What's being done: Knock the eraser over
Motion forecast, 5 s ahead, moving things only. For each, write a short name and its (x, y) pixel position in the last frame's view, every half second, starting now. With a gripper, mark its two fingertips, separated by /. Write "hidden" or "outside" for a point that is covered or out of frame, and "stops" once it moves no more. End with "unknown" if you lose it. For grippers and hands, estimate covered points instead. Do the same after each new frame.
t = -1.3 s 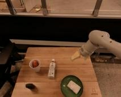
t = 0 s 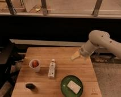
robot's right gripper: (70, 60)/(82, 59) (72, 60)/(80, 59) (71, 61)/(73, 61) (62, 65)/(63, 65) (54, 71)/(55, 70) (55, 70)/(55, 70) (50, 73)/(50, 73) (42, 77)/(43, 76) (37, 82)/(37, 82) (33, 85)/(34, 85) (30, 85)/(30, 85)

